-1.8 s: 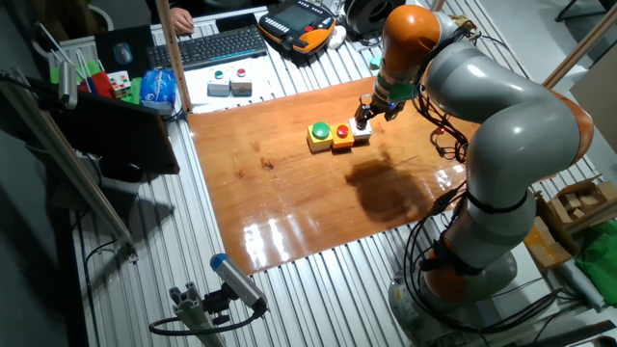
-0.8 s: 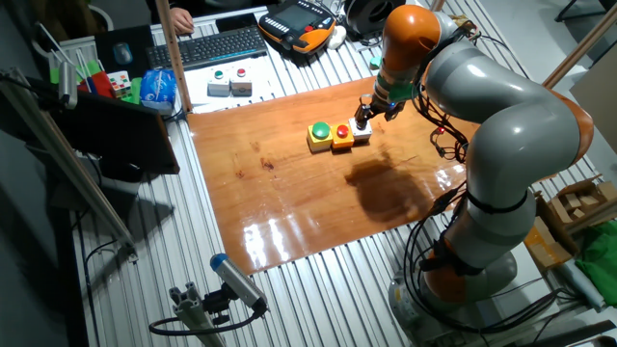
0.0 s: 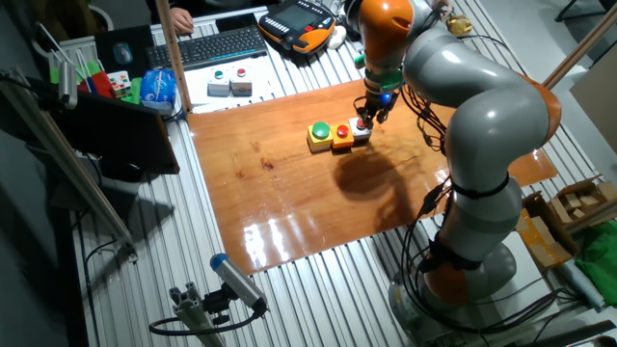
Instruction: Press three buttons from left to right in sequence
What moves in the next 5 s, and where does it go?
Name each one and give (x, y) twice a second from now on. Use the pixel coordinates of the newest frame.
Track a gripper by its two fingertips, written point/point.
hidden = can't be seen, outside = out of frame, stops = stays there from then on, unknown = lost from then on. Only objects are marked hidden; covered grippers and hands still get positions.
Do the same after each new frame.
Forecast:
gripper: (368, 127)/(377, 121) (373, 124)/(373, 124) (373, 124)/(373, 124) (372, 124)/(372, 124) (373, 124)/(373, 124) (371, 123)/(371, 123) (368, 119)/(368, 119) (365, 119)/(365, 119) (363, 120)/(363, 120) stops

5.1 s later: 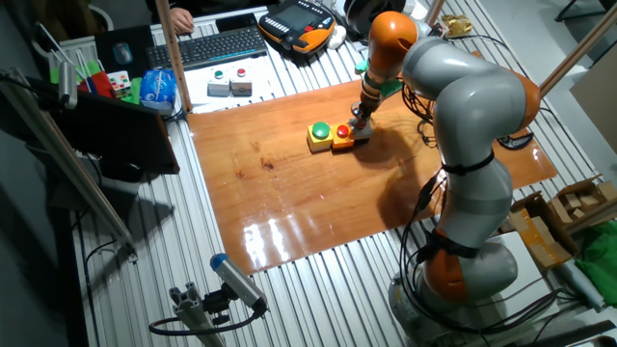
gripper: (360, 123)/(360, 123) (359, 122)/(359, 122) (354, 116)/(354, 116) (346, 121)/(346, 121) (344, 125)/(344, 125) (342, 128)/(342, 128) (341, 130)/(341, 130) (341, 131)/(341, 131) (336, 125)/(336, 125) stops

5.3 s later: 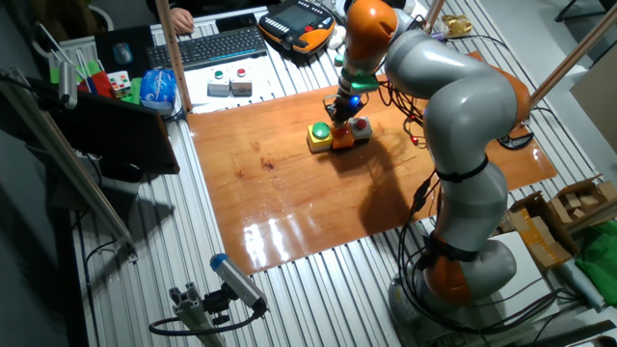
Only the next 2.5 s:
gripper: (337, 125)/(337, 125) (323, 125)/(323, 125) (320, 126)/(320, 126) (318, 130)/(318, 130) (318, 130)/(318, 130) (333, 127)/(333, 127)

